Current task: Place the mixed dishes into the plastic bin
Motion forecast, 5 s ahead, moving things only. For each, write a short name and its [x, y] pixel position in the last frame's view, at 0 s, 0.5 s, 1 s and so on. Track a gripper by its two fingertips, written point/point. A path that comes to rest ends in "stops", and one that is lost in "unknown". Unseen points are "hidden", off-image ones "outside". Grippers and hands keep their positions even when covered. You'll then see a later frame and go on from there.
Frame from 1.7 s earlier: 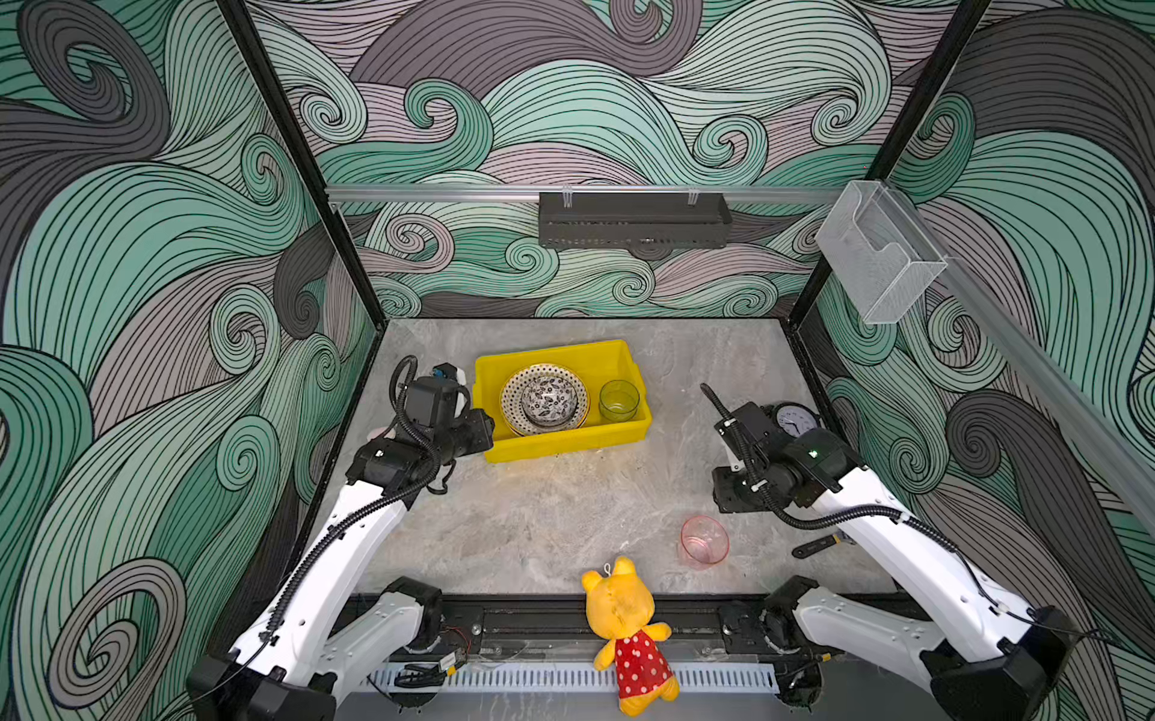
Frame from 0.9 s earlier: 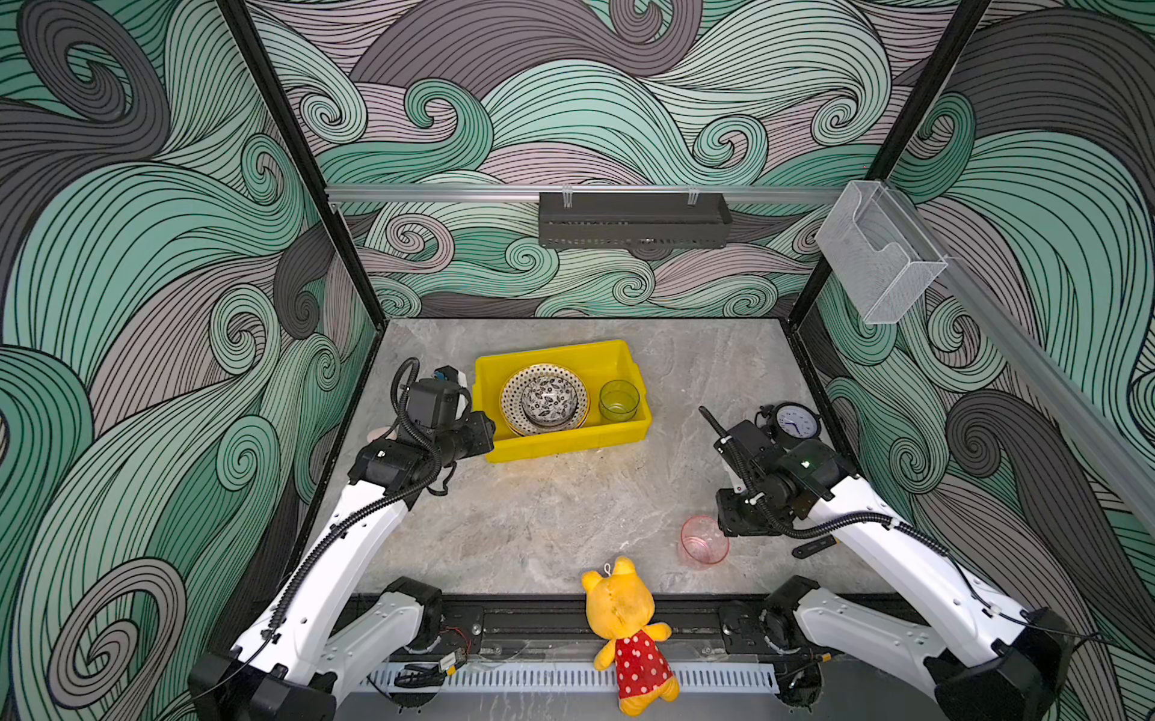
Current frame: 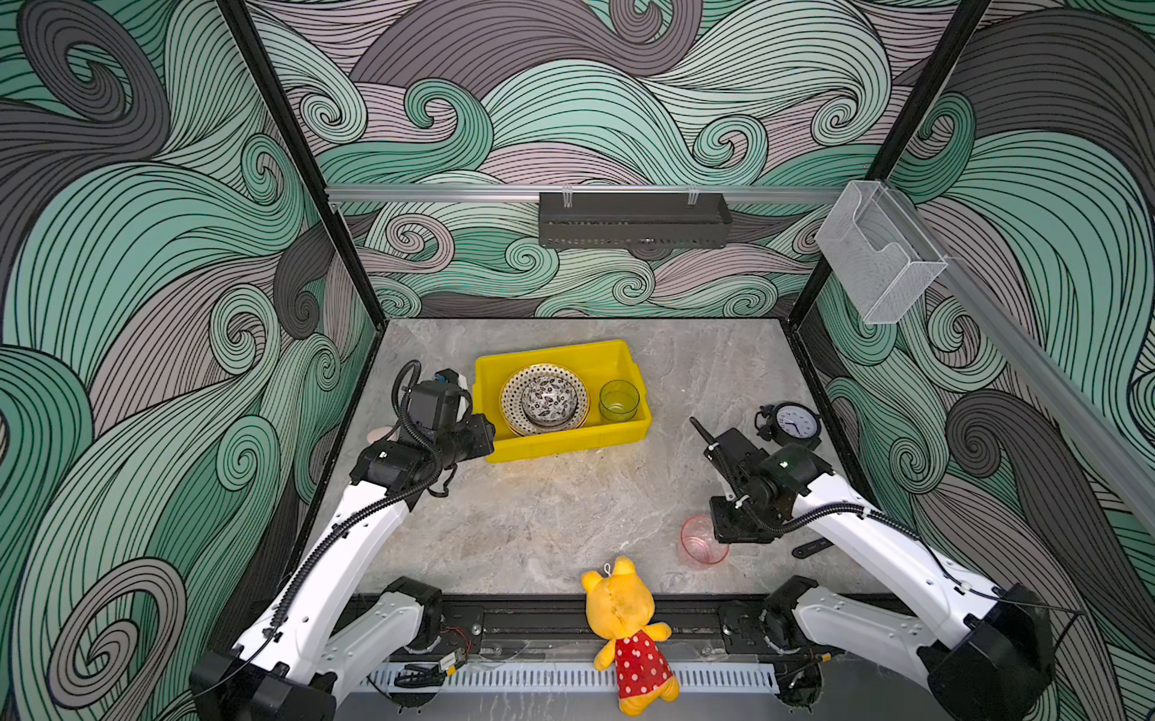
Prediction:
pink translucent cup: [704, 539] [704, 539] [704, 539] [702, 534] [698, 522] [694, 505] [691, 490] [686, 476] [679, 458] [672, 439] [663, 425]
robot's left gripper: [480, 429]/[492, 426] [478, 432]/[491, 429] [475, 433]/[487, 430] [472, 433]/[485, 429] [473, 433]/[485, 429] [473, 433]/[485, 429] [469, 435]/[482, 431] [465, 435]/[477, 432] [461, 434]/[474, 430] stops
robot's right gripper: [717, 537]/[739, 537] [716, 539]/[733, 540] [718, 540]/[728, 540] [721, 540]/[723, 540] [719, 531]/[720, 531] [714, 509]/[715, 509] [709, 491]/[711, 491] [705, 479]/[707, 479] [698, 459]/[699, 459] [691, 438]/[693, 438] [684, 425]/[685, 424]

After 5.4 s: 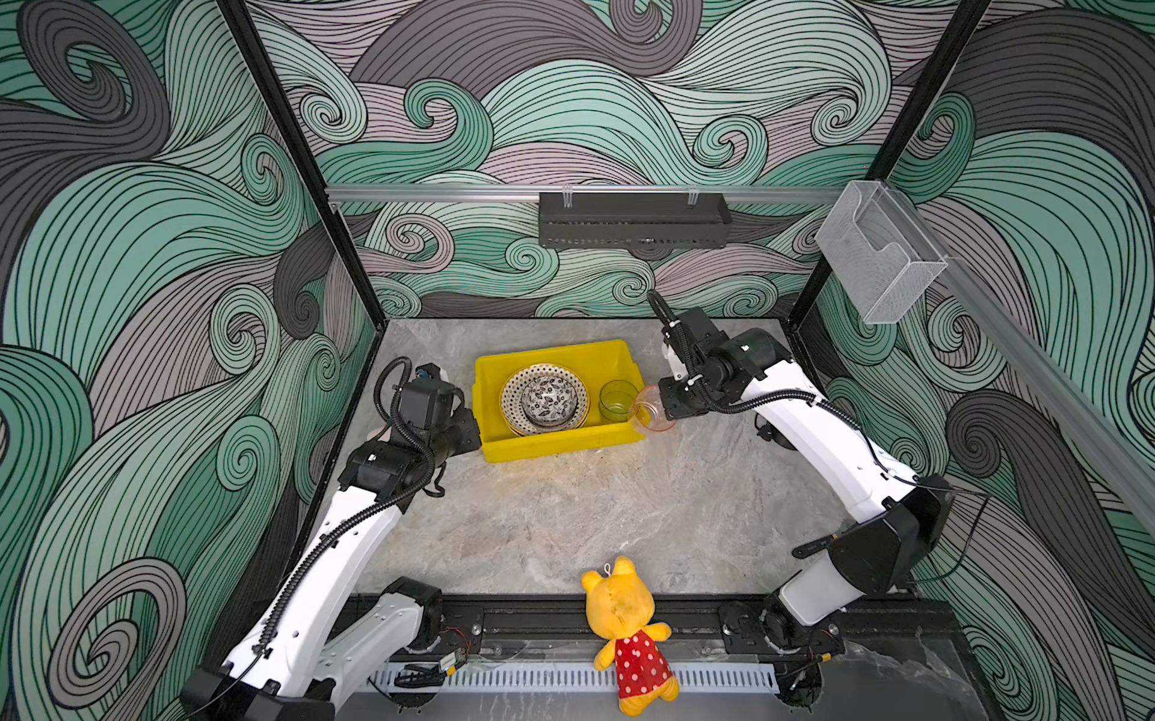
pink translucent cup: [653, 409] [641, 397] [631, 389] [626, 385] [624, 384] [623, 382] [623, 384] stops
robot's right gripper: [674, 408]/[675, 407] [661, 394]/[662, 394] [653, 386]/[654, 385] [647, 383]/[648, 382] [644, 383]/[646, 382] [644, 380]/[646, 380] [643, 382]/[644, 382] [643, 384]/[644, 384] [642, 388]/[643, 388] stops

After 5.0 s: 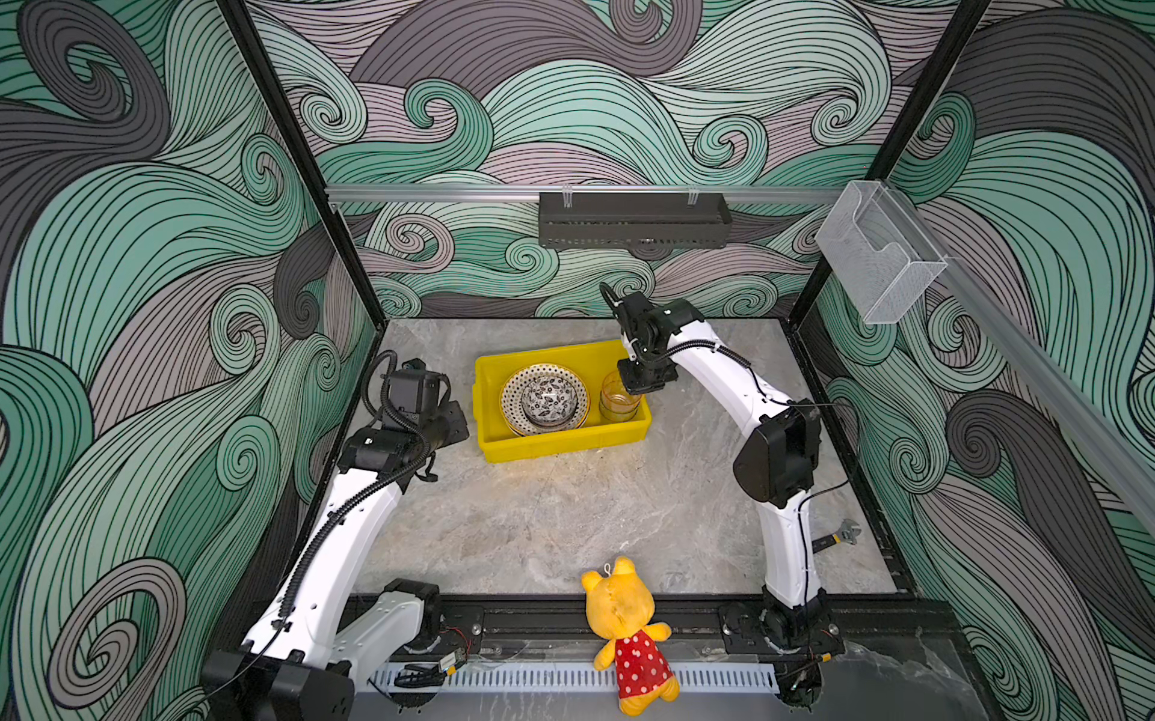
robot's left gripper: [443, 419]/[456, 415] [442, 419]/[456, 415] [442, 419]/[455, 415] [441, 420]/[455, 416] [442, 420]/[455, 415] [442, 421]/[455, 416] [442, 423]/[456, 418] [431, 421]/[453, 414] [400, 423]/[431, 411] [381, 429]/[416, 414] [401, 429]/[435, 419]
robot's right gripper: [638, 392]/[642, 391] [635, 393]/[645, 391] [634, 388]/[646, 385] [635, 383]/[652, 378] [642, 379]/[664, 374] [656, 380]/[685, 372] [688, 381]/[724, 376] [700, 386]/[743, 384] [712, 388]/[758, 390] [733, 403]/[776, 411] [726, 416]/[768, 421]

